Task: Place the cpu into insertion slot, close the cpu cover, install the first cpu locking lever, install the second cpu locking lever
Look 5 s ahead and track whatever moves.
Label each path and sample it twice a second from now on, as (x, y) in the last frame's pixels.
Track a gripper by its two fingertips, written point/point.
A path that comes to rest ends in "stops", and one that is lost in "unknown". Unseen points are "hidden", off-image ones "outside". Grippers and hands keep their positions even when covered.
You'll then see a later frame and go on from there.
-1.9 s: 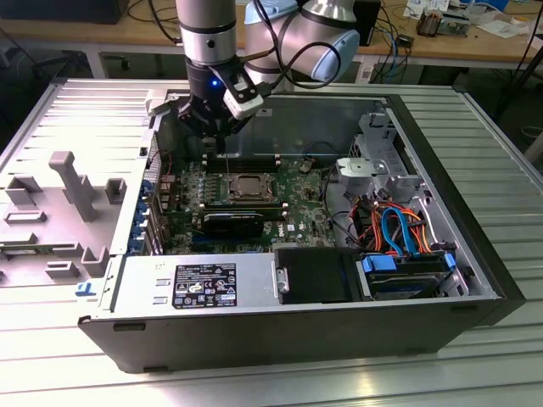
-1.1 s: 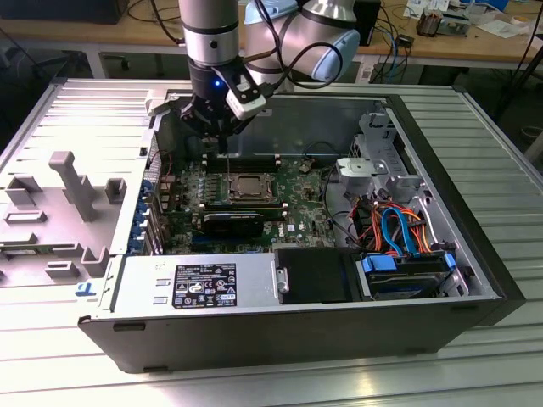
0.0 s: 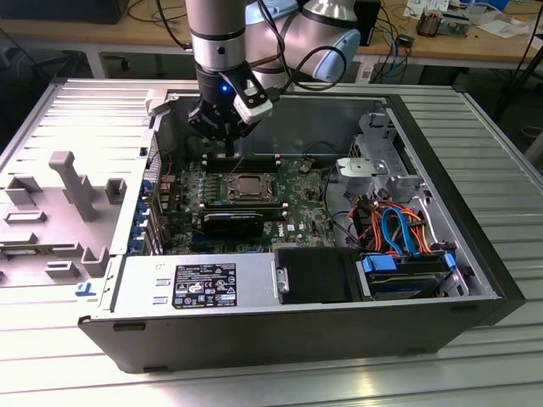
gripper: (230, 154)/(230, 154) (233, 155)/(232, 155) (234, 156)/(234, 156) (236, 157)/(235, 157) (240, 158)/(239, 158) (244, 163)/(243, 163) (246, 165)/(246, 165) (247, 165)/(247, 165) (245, 164)/(245, 164) (242, 164)/(242, 164) (239, 164)/(239, 164)

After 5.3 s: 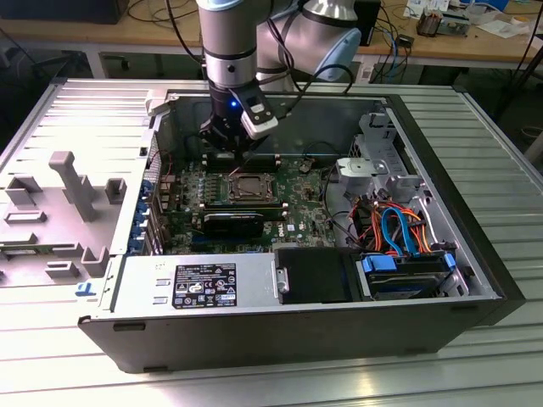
gripper: (239, 164)/(239, 164) (240, 163)/(240, 163) (247, 163)/(246, 163) (248, 163)/(247, 163) (250, 163)/(250, 163) (253, 165)/(253, 165) (255, 166)/(254, 166) stops

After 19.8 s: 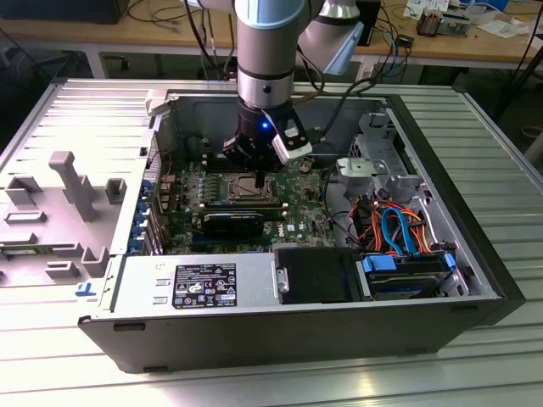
gripper: (260, 184)/(260, 184) (260, 185)/(260, 185) (261, 188)/(260, 188) (254, 190)/(254, 190) (252, 191)/(252, 191) (247, 192)/(247, 192) stops

